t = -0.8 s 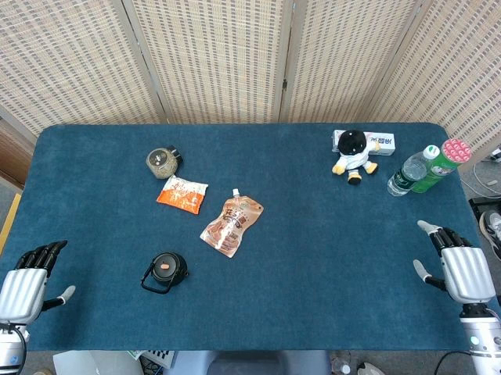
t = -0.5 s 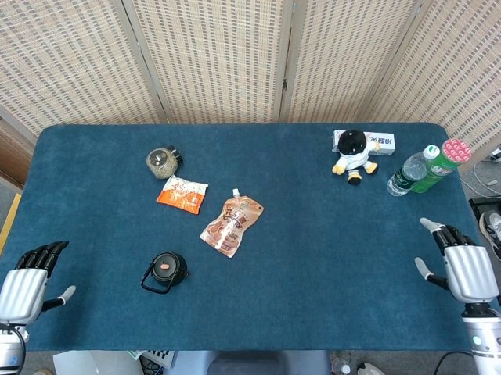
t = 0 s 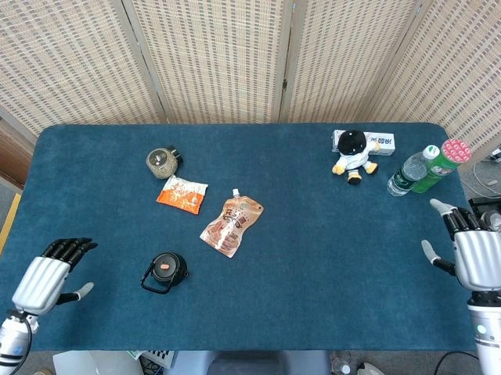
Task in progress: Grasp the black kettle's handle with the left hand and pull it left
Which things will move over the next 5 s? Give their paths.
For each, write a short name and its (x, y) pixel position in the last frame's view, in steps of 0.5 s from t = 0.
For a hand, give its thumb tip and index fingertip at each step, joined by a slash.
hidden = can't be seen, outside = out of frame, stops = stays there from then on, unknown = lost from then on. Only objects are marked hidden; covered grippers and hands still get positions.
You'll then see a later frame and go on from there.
black kettle: (167, 271) (167, 271) (167, 271) (166, 269) (164, 264) stops
left robot hand: (92, 284)/(97, 245) (130, 289)/(137, 245) (162, 294)/(172, 247) (167, 293)/(185, 249) (159, 286)/(180, 246) (152, 284)/(168, 244) (146, 288)/(156, 253) (146, 291)/(153, 259) (148, 291)/(154, 262) (148, 294)/(155, 266) (151, 298)/(156, 271)
right robot hand: (424, 241)/(431, 201) (427, 243)/(434, 202) (430, 244)/(438, 204) (433, 246)/(441, 206) (434, 247)/(443, 207) (433, 247)/(441, 207) (433, 249)/(442, 208) (434, 249)/(444, 208) (435, 250)/(444, 210) stops

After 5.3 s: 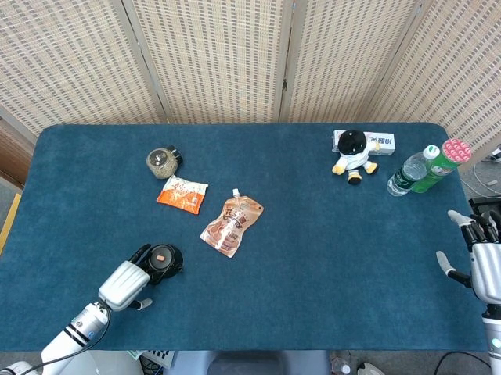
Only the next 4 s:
black kettle: (163, 263) (162, 268) (159, 281) (153, 273) (146, 267) (144, 264) (142, 264) (139, 263) (135, 260)
left robot hand: (152, 301)/(157, 274) (156, 298)/(156, 276) (164, 290)/(155, 278) (168, 280)/(149, 272) (151, 255)/(138, 266) (148, 252)/(133, 265) (148, 253)/(131, 265) (146, 253)/(129, 265) (144, 253)/(127, 264)

